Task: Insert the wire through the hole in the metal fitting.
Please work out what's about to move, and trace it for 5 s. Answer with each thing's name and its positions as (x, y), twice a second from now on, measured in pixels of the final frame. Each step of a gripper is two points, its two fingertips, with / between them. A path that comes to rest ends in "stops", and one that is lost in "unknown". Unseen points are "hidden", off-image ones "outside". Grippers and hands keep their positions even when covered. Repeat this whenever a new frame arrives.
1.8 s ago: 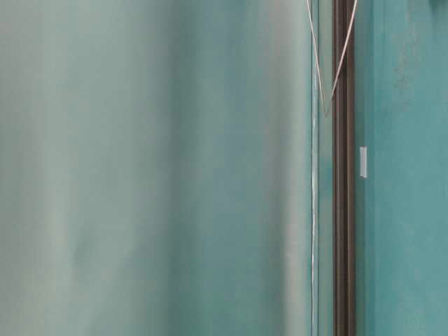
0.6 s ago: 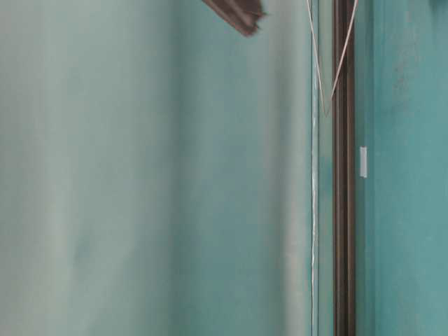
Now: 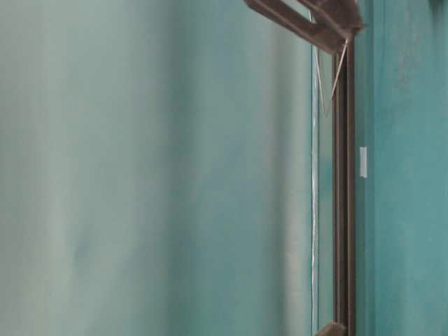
thin white wire: (339, 70) (339, 70) (339, 70) (339, 70) (339, 70) (343, 70) (347, 69) (345, 65) (346, 58) (346, 57) (344, 62)
right gripper: (339, 51)/(358, 30) (402, 61)/(431, 46) (430, 69)/(445, 55) outside outside outside (367, 60)/(374, 53) (358, 52)/(367, 43) outside outside outside
left gripper: (339, 325)/(361, 335) (378, 321)/(409, 335) (395, 311)/(430, 329) (398, 309)/(434, 328) (398, 309)/(434, 328) (388, 308)/(422, 327) (374, 310)/(405, 329) (358, 321)/(387, 335) outside outside outside

